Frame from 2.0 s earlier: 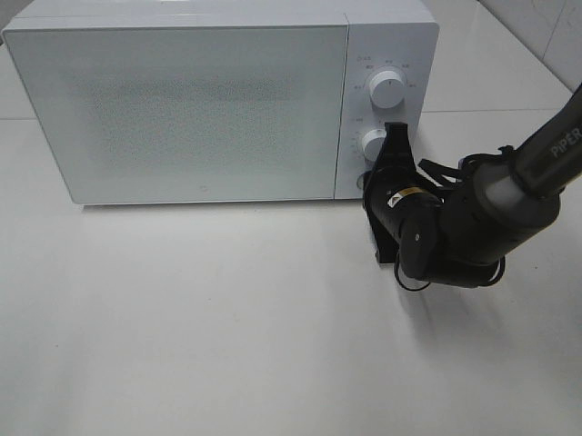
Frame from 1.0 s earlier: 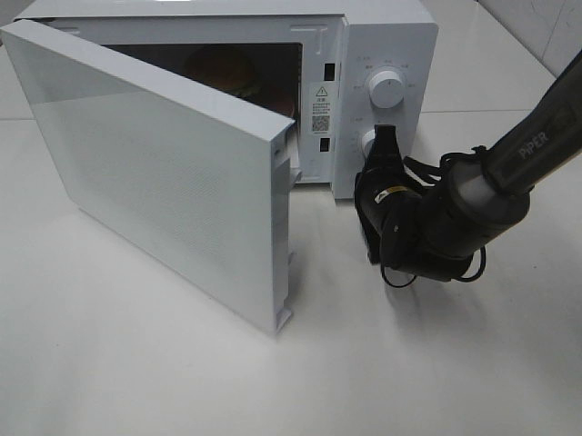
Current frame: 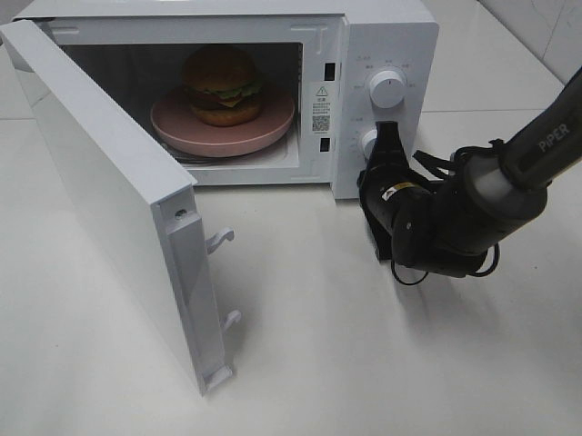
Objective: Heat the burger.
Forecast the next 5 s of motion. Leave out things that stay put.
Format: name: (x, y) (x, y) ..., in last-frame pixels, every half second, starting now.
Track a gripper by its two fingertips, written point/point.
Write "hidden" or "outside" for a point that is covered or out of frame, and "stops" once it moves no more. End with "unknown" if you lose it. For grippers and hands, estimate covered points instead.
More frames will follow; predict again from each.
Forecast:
right gripper: (364, 177)/(364, 183) (362, 178)/(362, 185) (375, 196)/(376, 203) (375, 215)/(377, 219) (363, 208)/(365, 218) (360, 196)/(361, 210) (394, 189)/(396, 198) (429, 181)/(432, 186) (426, 173)/(428, 178) (436, 169)/(439, 174) (418, 177)/(420, 182)

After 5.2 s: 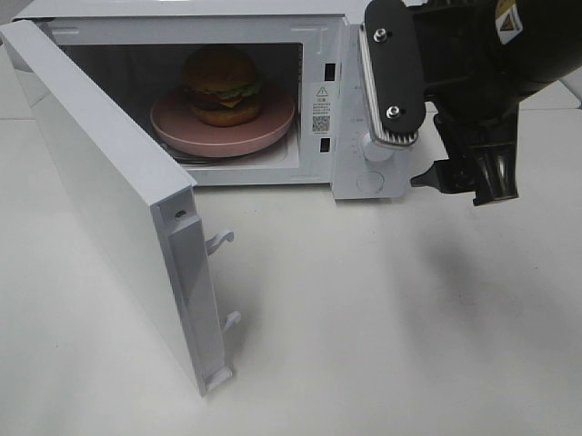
right gripper: (410, 180)/(413, 185) (376, 187)/(379, 191) (348, 184)/(351, 188) (308, 175)/(311, 179) (272, 178)/(275, 183) (252, 167)/(257, 181) (244, 149)/(250, 179) (241, 136)/(248, 176) (243, 133)/(250, 173) (244, 137)/(250, 171) (244, 144)/(248, 165)

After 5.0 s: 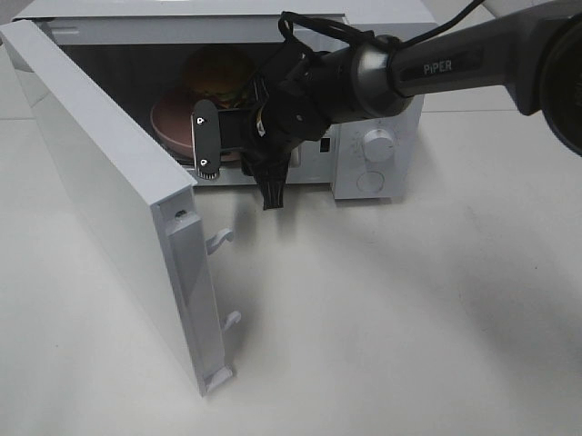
pink plate: (223, 121) (223, 116) (221, 125) (220, 132) (217, 134) (225, 148) (241, 157) (257, 164) (287, 170) (360, 174) (463, 188)
burger: (222, 86) (227, 84) (225, 92) (219, 99) (214, 100) (215, 118) (234, 122) (256, 123) (291, 123) (367, 126) (471, 142)
right gripper: (244, 144)/(248, 165) (240, 144)/(242, 159) (239, 153)/(242, 167) (243, 157)/(247, 170) (249, 159)/(253, 171) (268, 171)/(271, 183) (290, 179)/(294, 192) (314, 186)/(317, 198) (352, 191)/(356, 203) (435, 197)/(439, 209) (524, 214)/(527, 227)

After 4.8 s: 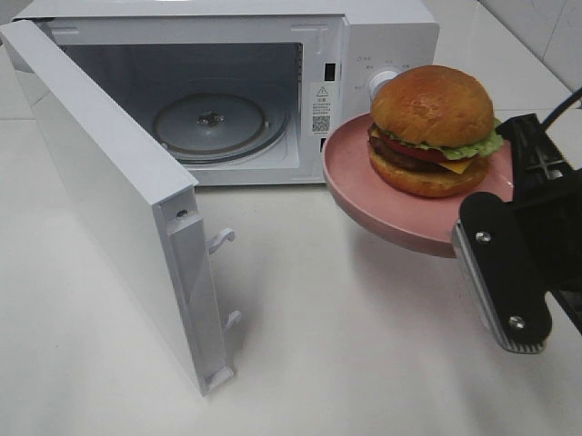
pink plate: (424, 180) (523, 200) (580, 217) (580, 227) (580, 247) (580, 280) (580, 291) (580, 290) (580, 307) stops
burger: (434, 132) (526, 157) (580, 173) hidden hidden hidden hidden hidden hidden hidden hidden
right gripper: (505, 204)/(508, 217) (553, 229)/(554, 242) (580, 251)/(580, 263) (580, 270)/(580, 282) (578, 283)/(579, 295) (568, 297)/(570, 309) (559, 302)/(559, 314) (567, 303)/(566, 315) (563, 321)/(561, 335) (557, 317)/(553, 334) (532, 295)/(526, 312)

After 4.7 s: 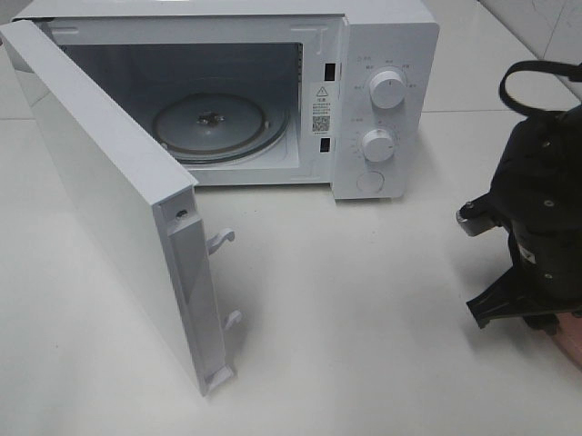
right gripper: (555, 313)/(550, 332) (517, 283)/(510, 299) outside outside outside outside outside outside outside outside outside

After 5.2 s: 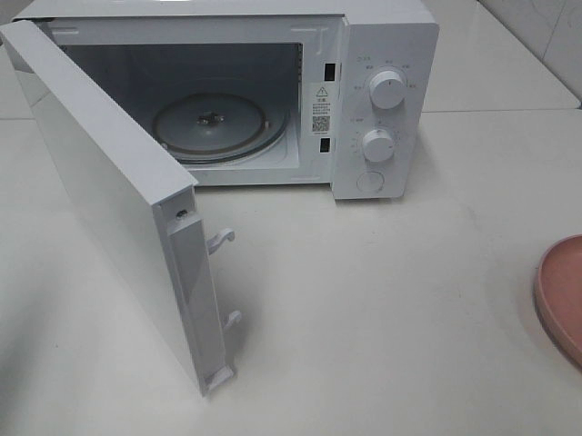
white microwave door: (115, 195) (115, 195) (115, 195) (115, 195) (171, 156) (189, 124) (189, 122) (189, 119) stops
left gripper: outside outside outside (30, 143)/(46, 183) (96, 157)/(110, 193) (119, 138)/(132, 169) (170, 134)/(185, 163) (220, 132)/(237, 160) (259, 126)/(277, 156) (284, 109)/(304, 138) (304, 96)/(326, 124)

